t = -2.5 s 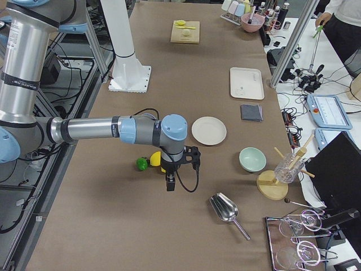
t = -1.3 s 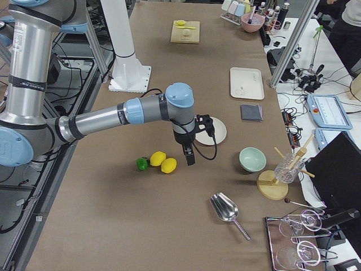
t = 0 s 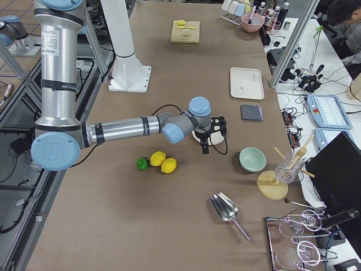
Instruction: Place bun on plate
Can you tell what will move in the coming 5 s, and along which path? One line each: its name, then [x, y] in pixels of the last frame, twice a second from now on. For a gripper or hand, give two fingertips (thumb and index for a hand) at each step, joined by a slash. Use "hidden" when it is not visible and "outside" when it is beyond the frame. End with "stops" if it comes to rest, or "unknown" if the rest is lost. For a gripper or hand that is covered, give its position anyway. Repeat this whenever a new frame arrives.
round cream plate: [209, 130] [208, 128] [207, 126] [206, 123] [201, 108] [195, 91] [190, 74] stops
left gripper: [205, 154]/[205, 151] [203, 150]/[203, 147] [201, 145]/[201, 142] [198, 141]/[199, 138] [193, 124]/[194, 120] [187, 105]/[188, 101] [181, 86]/[182, 83] [190, 85]/[189, 82] [197, 94]/[196, 91] [201, 111]/[200, 109] [205, 129]/[205, 126]
right gripper: outside outside outside outside outside outside outside outside [198, 14]/[197, 12] [193, 22]/[193, 19] [189, 29]/[189, 27]
human hand: outside outside outside [353, 57]/[351, 60] [348, 55]/[347, 58] [344, 53]/[342, 56] [339, 52]/[337, 54] outside outside outside outside

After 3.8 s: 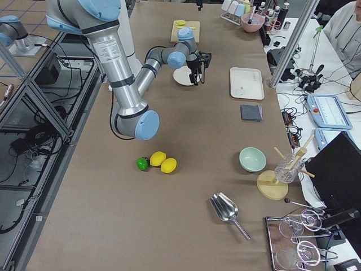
small pale bun: hidden hidden hidden [186, 33] [188, 41] [191, 49] [193, 58] [193, 63] [192, 68] [191, 72] [191, 73]
left gripper: [196, 85]/[194, 83] [199, 103]/[198, 100] [203, 120]/[202, 118] [207, 138]/[207, 135] [200, 150]/[200, 147] [193, 161]/[192, 158] [185, 172]/[185, 170] [183, 175]/[183, 172] [182, 177]/[182, 173] [181, 178]/[181, 175] [180, 181]/[180, 177]
right gripper: [200, 11]/[199, 8] [195, 18]/[195, 16] [191, 26]/[191, 23] [187, 33]/[187, 31] [189, 42]/[189, 39] [192, 51]/[191, 48] [194, 59]/[194, 56] [193, 63]/[193, 60] [192, 66]/[192, 63] [191, 68]/[191, 66] [194, 53]/[194, 50]

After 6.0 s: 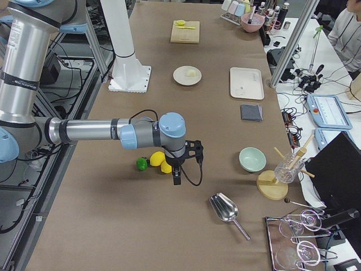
left gripper: [177, 185]/[177, 181] [175, 187]/[175, 183] [173, 189]/[173, 185] [172, 191]/[172, 187] [165, 196]/[165, 192] [164, 196]/[164, 193] stops
human hand: outside outside outside outside [342, 30]/[342, 34] [344, 27]/[343, 32] [335, 29]/[328, 30] [325, 30]/[314, 29] [323, 28]/[314, 30] stops

